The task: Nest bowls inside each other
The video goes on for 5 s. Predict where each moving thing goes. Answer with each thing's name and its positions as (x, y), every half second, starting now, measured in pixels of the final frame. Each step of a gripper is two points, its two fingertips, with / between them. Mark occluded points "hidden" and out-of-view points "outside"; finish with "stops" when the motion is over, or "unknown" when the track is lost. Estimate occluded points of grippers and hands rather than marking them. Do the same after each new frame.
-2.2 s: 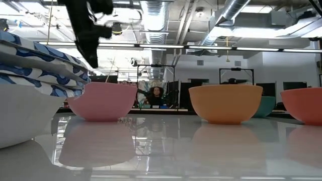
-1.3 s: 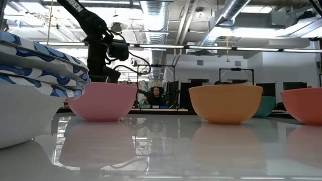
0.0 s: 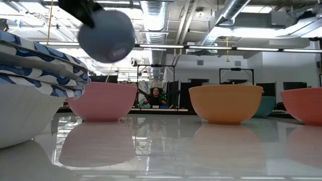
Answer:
blue bowl: (107, 36) (86, 23) (89, 8) (93, 0) (90, 1) (92, 3) (103, 9) (102, 15) (65, 6) (35, 4) (15, 14)
robot's left gripper: (94, 24)/(94, 24) (57, 9)/(57, 9) outside outside outside outside outside outside outside outside outside

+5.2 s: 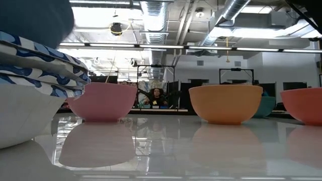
blue bowl: (8, 18) (11, 35) (13, 46) (13, 47) (13, 44) stops
robot's left gripper: outside outside outside outside outside outside (23, 20)/(12, 15) (2, 69)/outside outside outside outside
robot's right gripper: outside outside (25, 18)/(19, 20) (16, 12)/(9, 15) outside (108, 10)/(107, 12) (134, 28)/(131, 29) (142, 26)/(140, 28) (143, 28)/(141, 30) (146, 29)/(143, 31) (149, 30)/(147, 33)

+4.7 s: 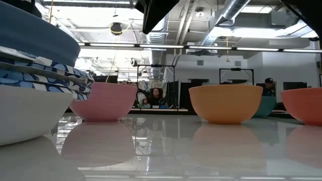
beige bowl: hidden hidden hidden (51, 41) (55, 24) (60, 7) (63, 0) (66, 0) (71, 0) (78, 0) (82, 0)
robot's right gripper: (147, 30)/(145, 32) (149, 29)/(147, 31) (155, 24)/(152, 26) outside outside outside outside outside outside outside outside

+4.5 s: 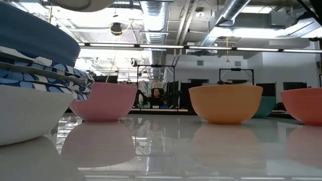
beige bowl: (78, 0) (82, 0) (87, 0) (67, 1) (47, 2) (39, 8) (34, 14) (29, 21) (26, 21) (23, 21) (21, 22)
robot's left gripper: outside outside outside outside outside (54, 5)/outside stops

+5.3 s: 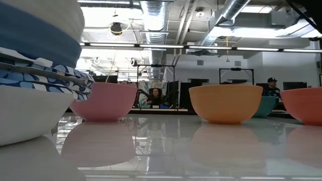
beige bowl: (21, 24) (19, 31) stops
pink bowl: (102, 101) (102, 101) (102, 101) (102, 101) (102, 101) (101, 101) (99, 101) (99, 101) (102, 100) (107, 97) (134, 95)
robot's right gripper: outside outside (118, 64)/(120, 64) (139, 76)/(145, 80) (128, 77)/(134, 81) (127, 90)/(134, 92) (130, 96)/(136, 97) (122, 89)/(129, 92) (127, 105)/(134, 106) (129, 103)/(129, 103) (149, 93)/(150, 93)

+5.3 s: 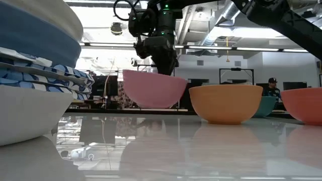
blue bowl: (13, 44) (13, 44) (13, 44) (13, 44) (13, 44) (13, 44) (13, 44) (14, 45) (17, 45) (21, 46) (24, 47)
beige bowl: (19, 31) (19, 31) (19, 31) (19, 31) (19, 31) (19, 31) (19, 31) (20, 32) (24, 32) (29, 33) (33, 33)
pink bowl: (154, 89) (155, 60) (151, 30) hidden hidden hidden hidden (75, 0) (70, 3) (64, 6) (58, 10)
robot's right gripper: (164, 86)/(164, 86) (164, 66)/(164, 66) (161, 45)/(161, 45) (143, 21)/(144, 22) outside outside outside outside (76, 5)/(76, 6) (76, 13)/(77, 13) outside/(73, 9)

